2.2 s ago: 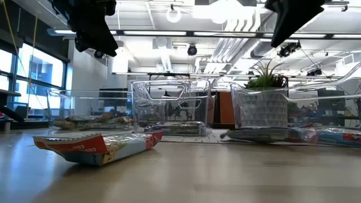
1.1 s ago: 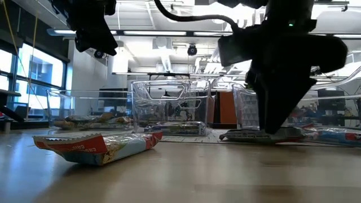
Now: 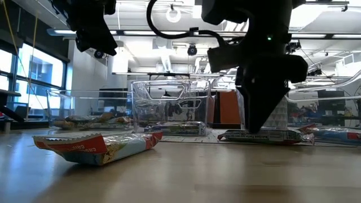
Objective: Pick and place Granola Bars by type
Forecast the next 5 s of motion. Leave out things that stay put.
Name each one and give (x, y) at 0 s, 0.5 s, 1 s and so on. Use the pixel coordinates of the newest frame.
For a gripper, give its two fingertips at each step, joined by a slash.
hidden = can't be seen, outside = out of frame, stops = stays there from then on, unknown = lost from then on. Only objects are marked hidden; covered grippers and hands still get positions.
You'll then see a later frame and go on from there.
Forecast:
blue and red granola bar: (265, 136) (267, 135) (268, 133) (267, 96) (312, 88) (332, 100) (336, 126) stops
robot's left gripper: (116, 54)/(117, 47) (115, 54)/(116, 48) (115, 54)/(116, 48) (116, 54)/(117, 47) (116, 54)/(117, 47) (116, 54)/(117, 47) (108, 49)/(107, 40) (80, 52)/(62, 37) (130, 84)/(109, 79) (150, 70)/(128, 66) (145, 68)/(120, 67)
robot's right gripper: (252, 136)/(248, 132) (260, 144)/(254, 138) (266, 143)/(264, 141) (254, 91)/(253, 91) (309, 64)/(309, 63) (359, 112)/(356, 109) (329, 104)/(324, 101) (243, 37)/(244, 39) (227, 39)/(226, 45) (221, 40)/(221, 47) (222, 40)/(221, 47)

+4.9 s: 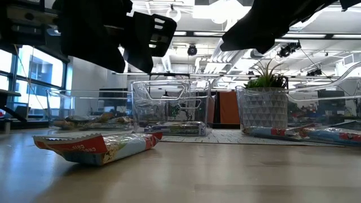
blue and red granola bar: (102, 148) (102, 148) (102, 148) (102, 148) (108, 148) (122, 148) (201, 89) (243, 39) (270, 39) (285, 65) (292, 101)
robot's left gripper: (147, 69)/(122, 68) (133, 96)/(110, 97) (146, 80)/(91, 87) (154, 105)/(86, 127) (158, 141)/(92, 161) (144, 155)/(110, 160) (203, 99)/(188, 103) (227, 67)/(226, 70) (269, 30)/(277, 27) (287, 75)/(295, 72) (280, 80)/(292, 78)
robot's right gripper: (222, 40)/(221, 47) (222, 40)/(221, 47) (222, 40)/(221, 47) (222, 39)/(221, 46) (222, 37)/(221, 45) (222, 37)/(221, 45) (216, 31)/(216, 39) outside outside outside outside

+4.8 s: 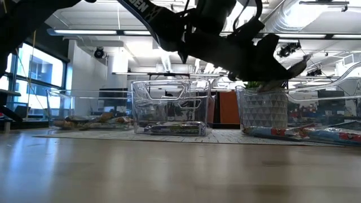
blue and red granola bar: (285, 77) (299, 126) stops
robot's left gripper: (282, 78)/(290, 76) (262, 49)/(272, 43) outside (92, 17)/(88, 4) (89, 31)/(80, 22) (89, 66)/(82, 58) (88, 69)/(80, 61) stops
robot's right gripper: outside outside outside outside/(296, 10) (294, 29)/(289, 37) (293, 33)/(288, 40) stops

